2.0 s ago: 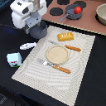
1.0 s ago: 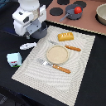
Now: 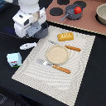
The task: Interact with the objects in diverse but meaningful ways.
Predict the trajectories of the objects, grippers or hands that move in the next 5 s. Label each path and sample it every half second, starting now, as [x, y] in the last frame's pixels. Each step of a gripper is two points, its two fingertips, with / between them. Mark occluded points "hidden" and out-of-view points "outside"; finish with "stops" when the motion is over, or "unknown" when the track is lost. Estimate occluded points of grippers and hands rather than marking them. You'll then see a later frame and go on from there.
gray cooking pot: [40, 30] [41, 29] [42, 15] [46, 10] [51, 5] [55, 0] [57, 0] [56, 1] [56, 3] [57, 5] [57, 7]
gripper: [33, 35]/[34, 34] [34, 32]/[34, 32] [35, 19]/[35, 18] [38, 8]/[38, 7] [45, 2]/[45, 2] [53, 0]/[53, 0] [55, 2]/[55, 2] [54, 5]/[54, 5] [55, 6]/[55, 6] [56, 8]/[56, 8] [56, 11]/[56, 11]

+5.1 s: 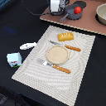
gripper: [56, 11]/[56, 11] [57, 11]/[57, 8] [58, 8]/[59, 1] [61, 5]/outside [64, 6]/outside [60, 15]/[64, 7] [48, 28]/[55, 19] [34, 41]/[43, 31] [30, 41]/[35, 31] [28, 41]/[29, 30] [28, 45]/[27, 34]

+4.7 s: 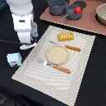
white toy fish: [28, 46] [28, 46] [28, 46] [28, 46] [28, 46] [28, 46] [27, 44] [31, 34] [35, 26] [41, 25] [43, 33]
gripper: [28, 42]/[28, 32] [29, 46]/[27, 35] [29, 47]/[27, 37] [30, 49]/[26, 39] [30, 49]/[26, 39] [29, 47]/[27, 43] [28, 43]/[27, 40] [29, 31]/[27, 29] [37, 24]/[35, 22] [42, 23]/[40, 21] [45, 29]/[44, 26]

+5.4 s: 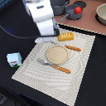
white toy fish: [44, 39] hidden hidden hidden hidden [43, 74] stops
gripper: [46, 38]/[44, 34] [44, 51]/[43, 47] [43, 65]/[42, 60] [45, 72]/[45, 67] [43, 75]/[43, 70] [40, 78]/[40, 67] [36, 75]/[36, 59] [31, 59]/[31, 43] [24, 47]/[25, 32] [17, 43]/[18, 29] [9, 46]/[12, 32]

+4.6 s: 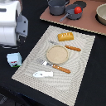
gripper: [15, 43]/[17, 29] [8, 47]/[12, 33] outside/[12, 39] outside/[17, 42] [2, 50]/[20, 45] [3, 53]/[21, 50] [5, 54]/[22, 52] [6, 58]/[22, 55] [7, 59]/[20, 57] [8, 59]/[18, 57] [8, 58]/[19, 56]

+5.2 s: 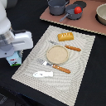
light blue milk carton: [14, 58] [16, 50] [24, 46] [33, 41] [41, 37] [46, 32] [50, 28] [53, 25] [49, 26] [48, 28] [48, 29]
gripper: [8, 56]/[19, 54] [9, 49]/[21, 46] [14, 46]/[26, 43] [24, 41]/[35, 38] [35, 37]/[45, 33] [42, 31]/[51, 28] [47, 26]/[55, 22] [49, 23]/[56, 20] [45, 25]/[52, 22] [44, 28]/[51, 24] [44, 28]/[51, 25]

